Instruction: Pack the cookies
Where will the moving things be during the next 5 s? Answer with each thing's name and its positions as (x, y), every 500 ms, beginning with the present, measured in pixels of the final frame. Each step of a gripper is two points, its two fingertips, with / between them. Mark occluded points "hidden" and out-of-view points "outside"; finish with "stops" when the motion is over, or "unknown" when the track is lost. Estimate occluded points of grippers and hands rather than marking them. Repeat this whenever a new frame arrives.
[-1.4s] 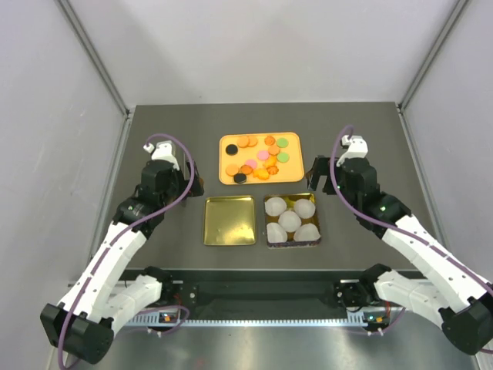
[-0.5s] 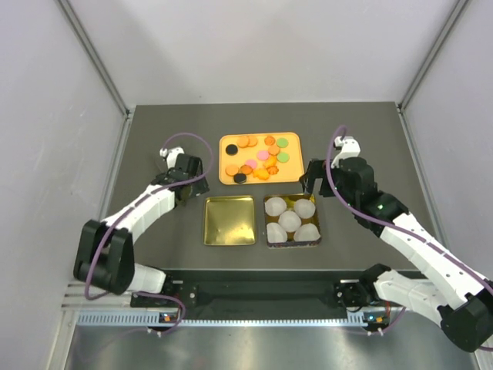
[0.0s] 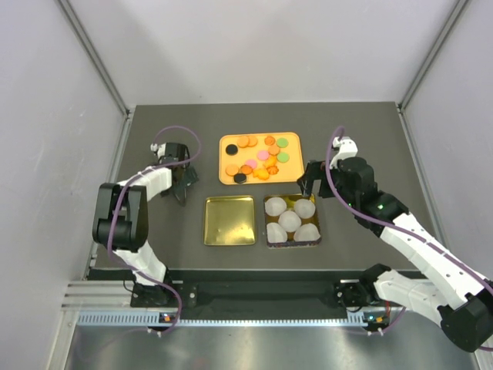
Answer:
metal tongs: (185, 178) (185, 170) (185, 163) (190, 156) (216, 163) (230, 170) (234, 174) (235, 177) (238, 181) (247, 185) (257, 190)
orange swirl cookie: (246, 170) (246, 170) (246, 170) (246, 170) (246, 170) (246, 170) (246, 170) (246, 170) (246, 170) (257, 172) (269, 175)
robot's left gripper: (169, 192)/(190, 182) (171, 187)/(183, 181) (177, 177)/(186, 173) (182, 171)/(192, 168) (210, 172)/(220, 171) (225, 183)/(235, 183) (225, 184)/(236, 185) (226, 186)/(237, 188) (228, 188)/(237, 189) (229, 180)/(238, 181) (238, 185)/(246, 187)

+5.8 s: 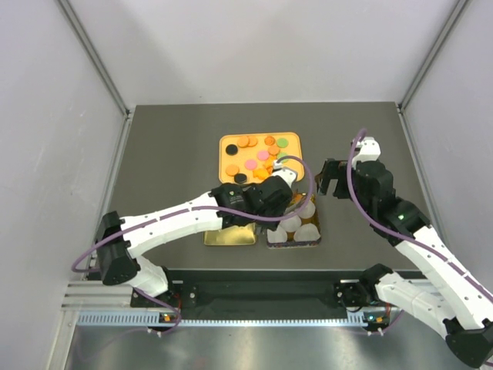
metal tongs: (278, 214) (283, 218) (283, 219) (277, 206) (266, 185) (257, 170) (258, 170) (259, 169) (258, 160) (257, 168) (256, 195)
orange swirl cookie: (297, 199) (302, 204) (302, 208) (303, 211) stops
orange fish-shaped cookie: (270, 162) (270, 162) (270, 162) hidden hidden (270, 162) (270, 162) (270, 160) (269, 153) (270, 161) (275, 187)
robot's left gripper: (270, 216)/(278, 221) (273, 221)/(281, 225) (273, 222)/(283, 227) (272, 218)/(282, 224) (246, 179)/(257, 182) (248, 176)/(258, 178) (249, 175)/(259, 178) (250, 175)/(258, 177) (252, 166)/(258, 168) (248, 171)/(254, 173) (245, 201)/(251, 204)
robot's right gripper: (317, 176)/(346, 175) (318, 177)/(347, 176) (318, 177)/(347, 176) (318, 177)/(347, 176) (313, 179)/(341, 177) (312, 180)/(340, 178) (312, 181)/(340, 179) (312, 181)/(340, 180) (311, 181)/(339, 180) stops

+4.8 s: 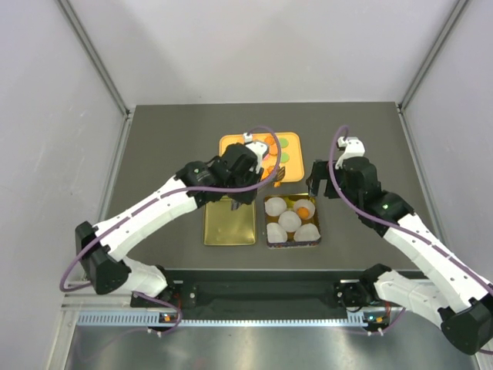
metal tongs: (258, 187) (251, 211) (251, 213) (252, 212) (252, 208) (244, 185) (234, 181) (233, 185) (233, 186) (233, 185) (235, 178)
orange fish-shaped cookie: (277, 180) (272, 203) stops
black sandwich cookie: hidden hidden hidden hidden hidden hidden (240, 178) (240, 178) (240, 177) (241, 174) (244, 166)
robot's left gripper: (248, 193)/(254, 195) (242, 214)/(248, 217) (242, 216)/(248, 219) (241, 216)/(249, 220) (242, 211)/(250, 216) (239, 194)/(249, 198) (222, 185)/(232, 188) (220, 188)/(231, 191) (221, 190)/(232, 194) (222, 191)/(231, 194) (224, 185)/(233, 187)

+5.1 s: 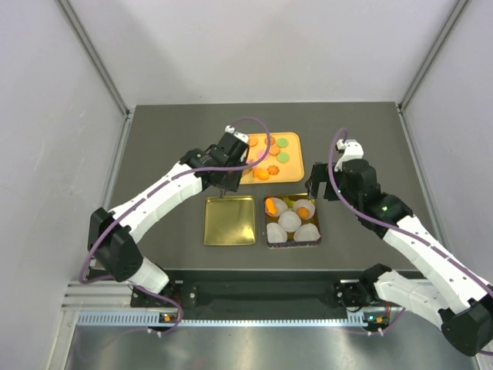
metal tongs: (236, 177) (254, 192) (263, 217) (265, 228) (267, 230) (267, 228) (267, 210) (233, 173) (224, 177) (226, 180) (240, 180)
black sandwich cookie: (245, 164) (270, 179) (282, 203) (285, 216) (287, 219) (288, 224) stops
round orange biscuit: hidden hidden (232, 170) (232, 170) (232, 170) (232, 170) (232, 170) hidden (232, 170) (233, 169) (252, 167)
robot's left gripper: (225, 183)/(234, 186) (248, 197)/(256, 202) (254, 222)/(262, 228) (254, 231)/(262, 237) (256, 231)/(264, 237) (256, 229)/(267, 238) (255, 208)/(265, 215) (218, 182)/(229, 184) (213, 185)/(225, 188) (216, 186)/(225, 189) (218, 184)/(226, 186)

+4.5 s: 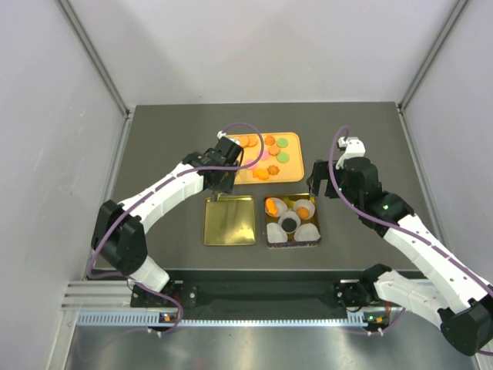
metal tongs: (226, 180) (239, 180) (254, 183) (277, 217) (283, 232) (284, 241) (285, 243) (285, 243) (269, 206) (257, 171) (261, 159)
round orange biscuit: (232, 170) (251, 167) (271, 167) (299, 203) (306, 219) (307, 228) (307, 231) (306, 234) stops
robot's left gripper: (215, 186)/(226, 189) (217, 184)/(226, 186) (244, 187)/(252, 191) (269, 222)/(277, 228) (271, 238)/(278, 245) (272, 242)/(279, 249) (273, 243)/(281, 250) (272, 241)/(282, 251) (270, 223)/(280, 231) (241, 176)/(252, 179) (250, 166)/(259, 170)

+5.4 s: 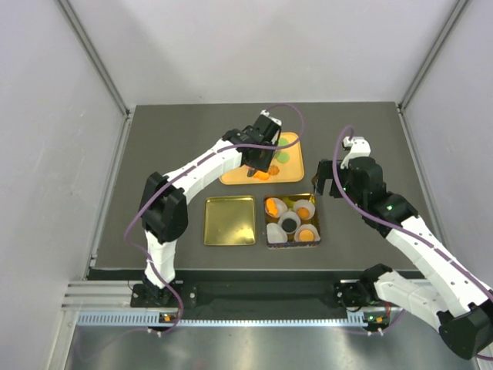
metal tongs: (264, 154) (266, 154) (268, 157) (268, 156) (268, 148) (261, 177) (256, 217) (250, 236) (250, 240) (250, 239) (249, 232)
round orange chip cookie: hidden hidden hidden hidden (279, 138) (281, 164) (279, 204) (274, 223) (275, 228) (274, 230) (275, 235)
robot's left gripper: (253, 164)/(263, 168) (255, 164)/(264, 167) (256, 162)/(266, 166) (257, 163)/(265, 166) (258, 154)/(265, 156) (249, 181)/(256, 184) (245, 227)/(252, 233) (237, 237)/(244, 242) (237, 240)/(244, 245) stops

